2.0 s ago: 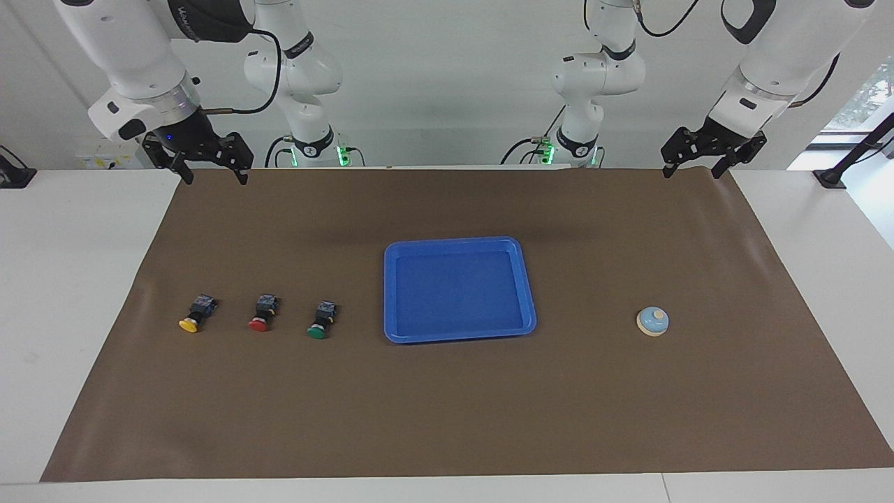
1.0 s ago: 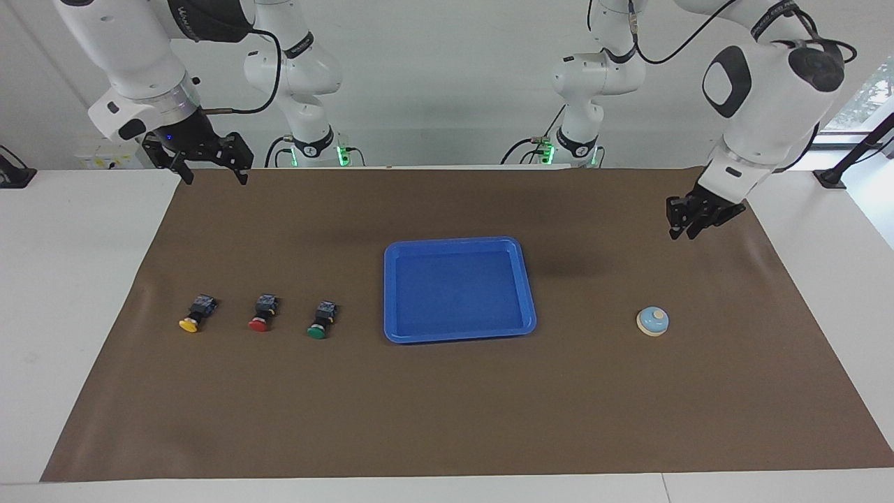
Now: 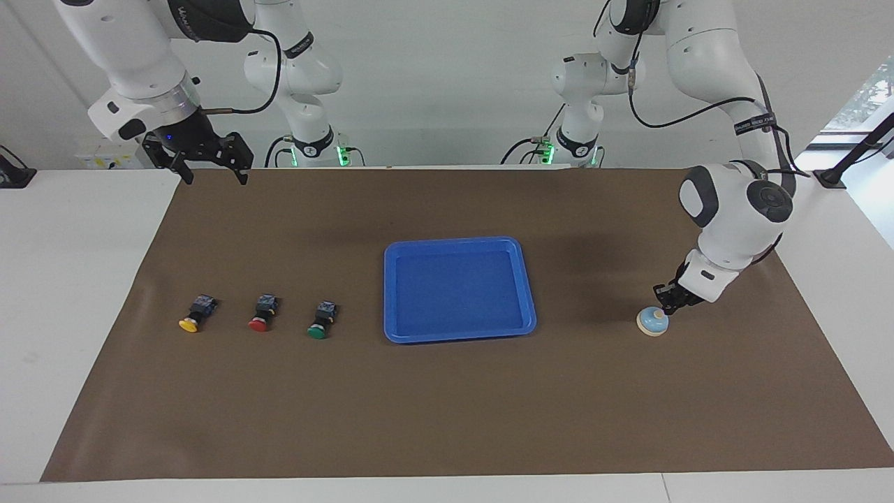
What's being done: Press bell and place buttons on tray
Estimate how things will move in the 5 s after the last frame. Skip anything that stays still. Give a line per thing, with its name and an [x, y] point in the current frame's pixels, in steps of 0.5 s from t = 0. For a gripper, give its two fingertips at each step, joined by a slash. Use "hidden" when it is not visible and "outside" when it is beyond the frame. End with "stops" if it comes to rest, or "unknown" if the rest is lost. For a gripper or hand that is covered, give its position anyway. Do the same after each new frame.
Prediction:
robot's left gripper: [672, 310]/[672, 310] [670, 311]/[670, 311] [666, 313]/[666, 313] [678, 291]/[685, 290] [687, 207]/[728, 204] [683, 186]/[726, 183] [675, 193]/[719, 191] [672, 192]/[717, 191] [675, 190]/[720, 190] stops
robot's right gripper: [191, 179]/[242, 180] [191, 179]/[242, 180] [193, 178]/[244, 179] [195, 178]/[246, 178] [205, 187]/[255, 187] [251, 222]/[296, 224] [285, 284]/[325, 287] [303, 314]/[340, 317] [310, 317]/[344, 319] [317, 322]/[333, 323] [320, 315]/[337, 316]

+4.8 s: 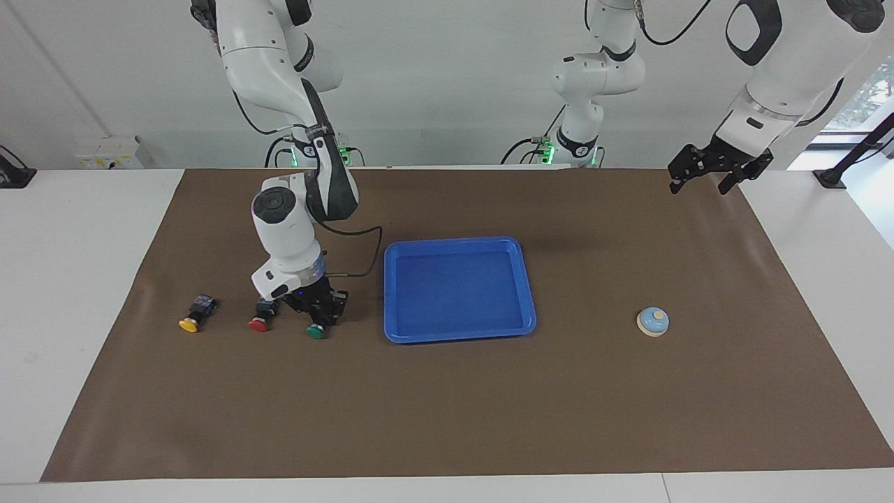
green push button: [320, 320] [365, 299] [420, 281] stops
red push button: [263, 313] [263, 313] [263, 313] [263, 313] [263, 313] [263, 313] [263, 313] [263, 313] [265, 313] [321, 298] [418, 275]
robot's right gripper: [317, 321]/[333, 322] [367, 297]/[384, 297] [416, 284]/[432, 283] [414, 286]/[429, 285] [388, 283]/[426, 283] [294, 286]/[335, 292] [244, 301]/[283, 305] [247, 313]/[279, 317] [257, 316]/[274, 318] [293, 306]/[311, 308] [414, 274]/[432, 274]

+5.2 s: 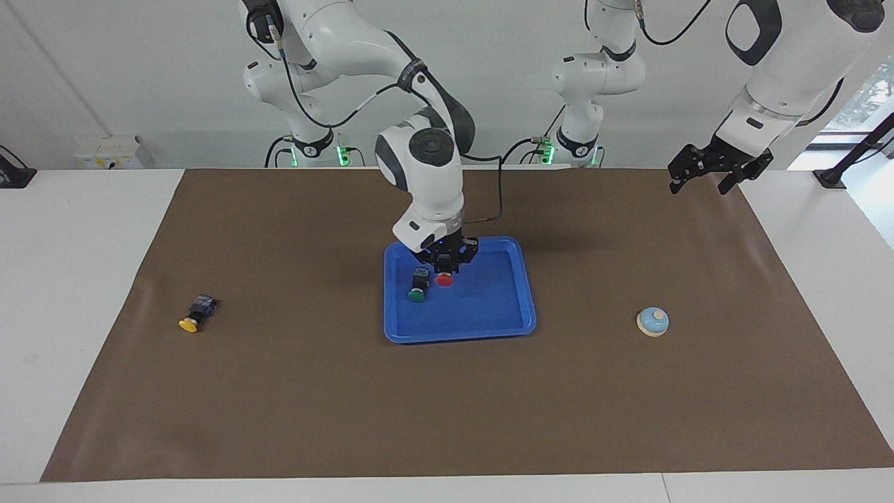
red push button: [446, 270] [466, 278] [460, 282] stops
yellow push button: [197, 313] [197, 313] [197, 313] [197, 313] [197, 313] [197, 313] [197, 313] [197, 313] [198, 313] [206, 311] [239, 310]
robot's right gripper: [437, 271]/[455, 271] [459, 281]/[475, 281] [453, 285]/[469, 285] [445, 284]/[475, 283] [391, 280]/[430, 285] [241, 289]/[283, 295] [191, 293]/[229, 303] [176, 304]/[211, 315] [187, 314]/[212, 322] [195, 311]/[211, 316] [221, 310]/[238, 314]

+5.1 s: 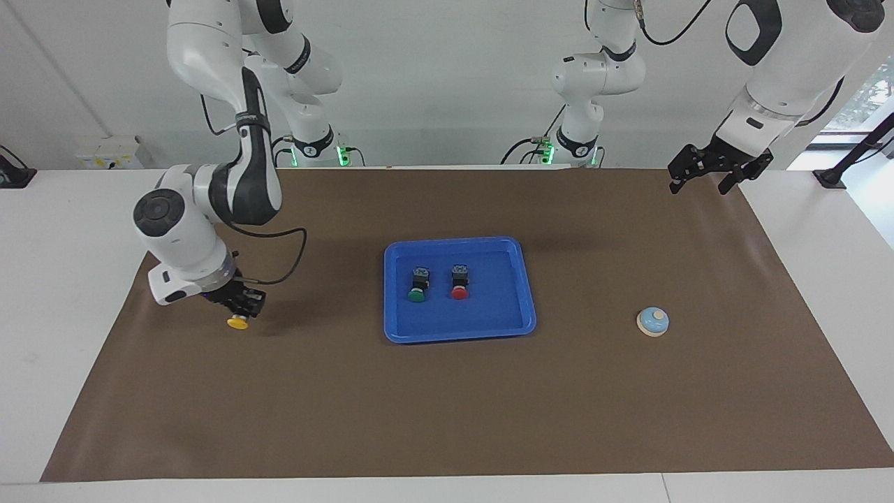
yellow push button: [244, 310] [371, 284] [462, 261] [491, 263] [493, 268] stops
robot's right gripper: [235, 310]/[253, 314] [370, 284]/[388, 287] [465, 257]/[483, 258] [486, 268]/[504, 269] [487, 272]/[504, 272] [478, 266]/[515, 269] [430, 260]/[469, 270] [307, 244]/[351, 251] [220, 216]/[268, 216] [185, 166]/[238, 166] [186, 166]/[239, 165]

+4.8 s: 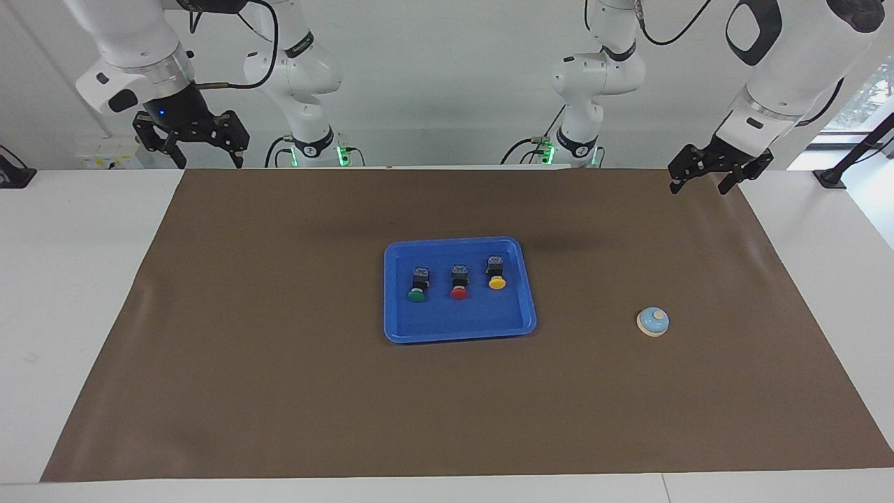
robot's left gripper: [678, 188]/[723, 187] [678, 188]/[723, 187] [678, 188]/[723, 187] [678, 188]/[723, 187] [689, 221]/[703, 221] [677, 295]/[677, 295] [673, 308]/[673, 308] [670, 311]/[671, 311] [663, 313]/[663, 313] [665, 312]/[666, 312] [685, 247]/[710, 246]

